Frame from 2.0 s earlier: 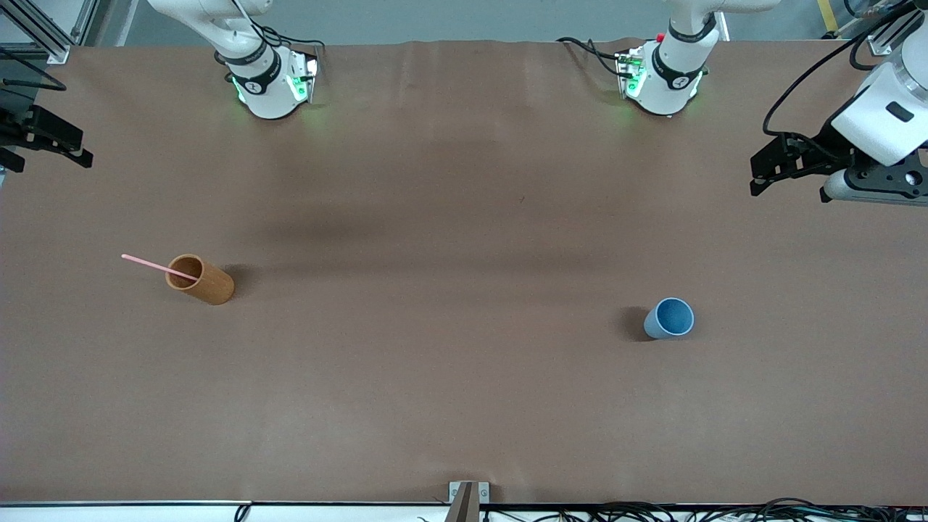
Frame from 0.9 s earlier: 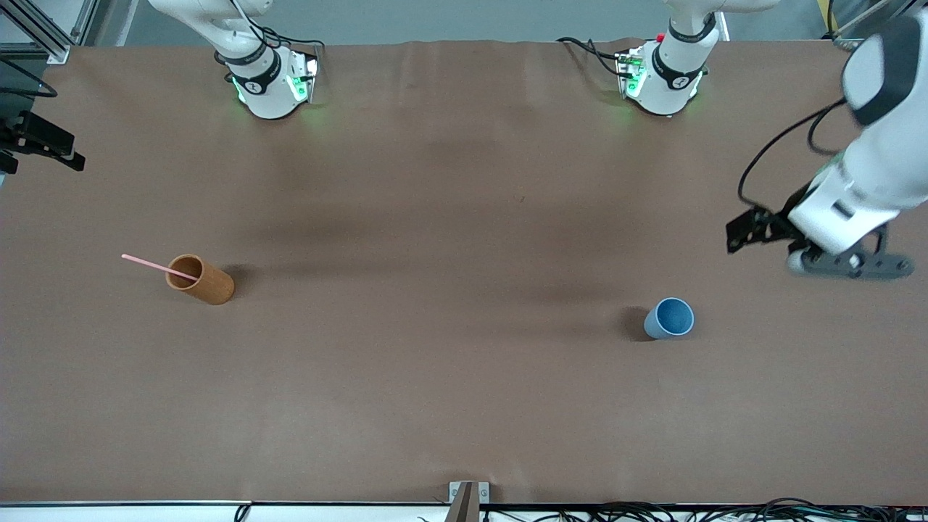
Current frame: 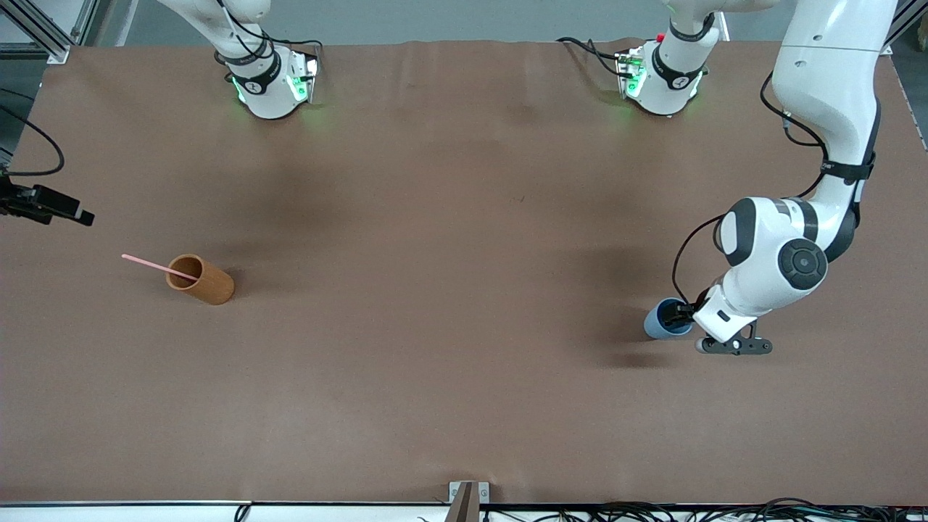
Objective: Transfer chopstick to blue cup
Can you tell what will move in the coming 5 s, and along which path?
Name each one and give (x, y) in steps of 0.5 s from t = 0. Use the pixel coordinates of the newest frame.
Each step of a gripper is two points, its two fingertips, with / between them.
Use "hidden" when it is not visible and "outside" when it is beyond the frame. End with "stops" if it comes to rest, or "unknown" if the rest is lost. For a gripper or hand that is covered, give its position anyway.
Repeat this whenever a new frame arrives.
blue cup: (668, 319) (667, 319) (630, 314) (550, 288) (521, 277) (496, 267) stops
pink chopstick: (170, 271) (170, 271) (170, 271) (170, 271) (170, 271) (169, 271) (163, 268) (143, 250) (216, 243) (360, 225) (454, 232)
robot's left gripper: (667, 322)/(707, 323) (676, 324)/(688, 324) (660, 321)/(662, 321) (534, 274)/(536, 273) (508, 267)/(510, 267) (505, 267)/(512, 266) (522, 283)/(559, 272) (683, 265)/(737, 264) (745, 186)/(808, 194) (765, 180)/(830, 186) (765, 181)/(830, 188)
robot's right gripper: (51, 220)/(91, 221) (97, 244)/(120, 244) (121, 256)/(133, 256) (130, 258)/(138, 258) (133, 259)/(138, 259) (133, 260)/(135, 260) (122, 255)/(124, 255) (84, 236)/(87, 237) (167, 227)/(172, 228) (336, 197)/(342, 198) (454, 206)/(459, 208)

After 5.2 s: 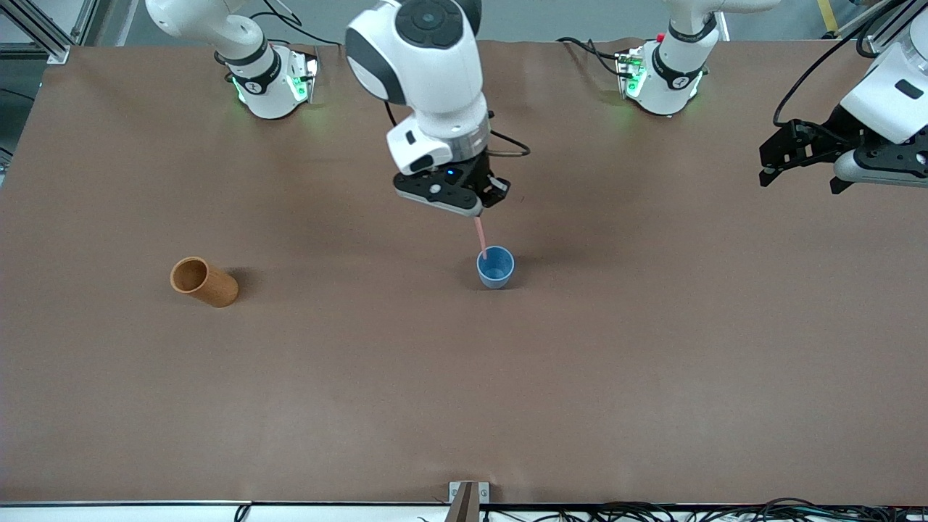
pink chopstick: (481, 235) (490, 241) (491, 247) (479, 253) stops
robot's right gripper: (474, 211)/(478, 212) (494, 216)/(498, 218) (487, 225)/(491, 226) (473, 229)/(498, 235) (443, 236)/(489, 249) (270, 228)/(322, 242) (127, 196)/(178, 210) (52, 164)/(108, 174) (33, 155)/(96, 155) (49, 174)/(109, 172) (54, 182)/(113, 180)

